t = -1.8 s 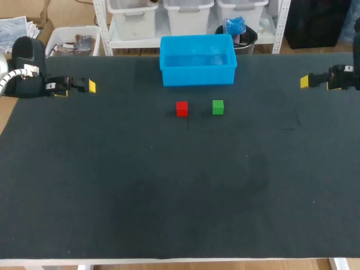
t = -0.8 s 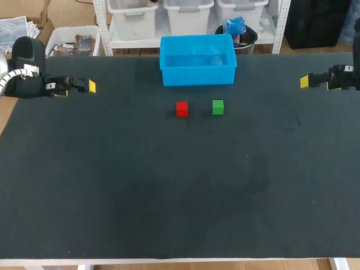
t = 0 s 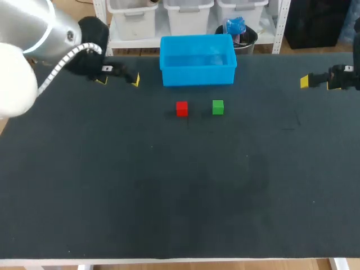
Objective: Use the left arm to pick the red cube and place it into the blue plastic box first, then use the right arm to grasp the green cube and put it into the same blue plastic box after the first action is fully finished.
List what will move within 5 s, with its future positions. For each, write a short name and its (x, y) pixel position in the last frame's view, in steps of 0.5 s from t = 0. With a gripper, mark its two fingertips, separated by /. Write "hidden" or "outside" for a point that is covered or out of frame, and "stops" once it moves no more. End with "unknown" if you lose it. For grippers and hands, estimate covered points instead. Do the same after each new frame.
robot's left gripper: (104, 81)/(134, 83) (107, 83)/(138, 86) (138, 83)/(171, 83) (142, 80)/(176, 81) (153, 86)/(186, 86) (161, 92)/(194, 90) (162, 101)/(194, 99) (163, 107)/(194, 105) (165, 111)/(195, 108) (167, 114)/(191, 112) (177, 111)/(187, 110)

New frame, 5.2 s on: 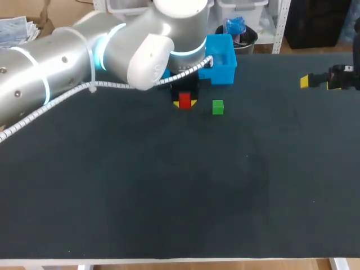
red cube: (184, 101) (179, 67) (164, 53) (164, 43) (166, 39) (169, 39) (173, 45) (176, 51) hidden hidden hidden
robot's left gripper: (178, 105)/(188, 104) (172, 71)/(183, 71) (157, 56)/(169, 57) (160, 44)/(171, 45) (161, 40)/(171, 41) (166, 36)/(175, 37) (171, 42)/(180, 44) (174, 52)/(182, 54) (175, 55)/(184, 56) (171, 53)/(189, 57) (166, 29)/(192, 35)

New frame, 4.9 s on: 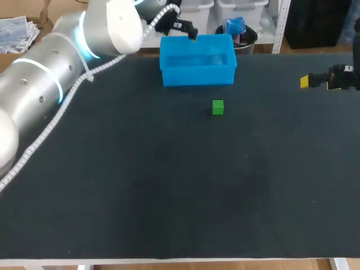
robot's left gripper: (168, 33)/(193, 39) (158, 23)/(184, 30) (140, 42)/(167, 49) (109, 72)/(137, 81) (83, 91)/(110, 104) stops
robot's right gripper: (304, 84)/(329, 86) (304, 84)/(329, 86) (304, 84)/(329, 86) (304, 84)/(329, 86) (304, 84)/(329, 86) (280, 82)/(306, 80) (248, 90)/(278, 84) (248, 90)/(278, 84) (230, 99)/(261, 92) (213, 117)/(242, 109) (216, 120)/(244, 113)

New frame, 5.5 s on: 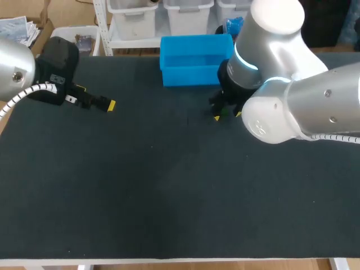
green cube: (218, 107) (218, 107) (218, 107) (218, 107) (218, 107) (218, 107) (218, 107) (218, 102) (219, 80) (216, 66) (216, 64)
robot's right gripper: (219, 118)/(237, 114) (220, 116)/(237, 112) (215, 117)/(243, 112) (214, 114)/(241, 109) (209, 111)/(236, 106) (206, 111)/(234, 105) (210, 111)/(231, 107) (213, 106)/(223, 105) (214, 81)/(224, 79) (209, 66)/(220, 64) (209, 68)/(219, 66)

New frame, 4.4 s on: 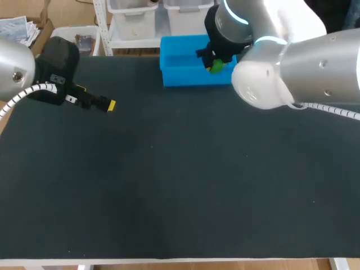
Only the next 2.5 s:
green cube: (217, 66) (216, 65) (215, 63) (215, 57) (214, 48) (212, 46)
robot's right gripper: (211, 67)/(221, 65) (209, 68)/(219, 66) (209, 66)/(219, 64) (210, 55)/(220, 53) (210, 48)/(220, 46) (207, 45)/(216, 43)

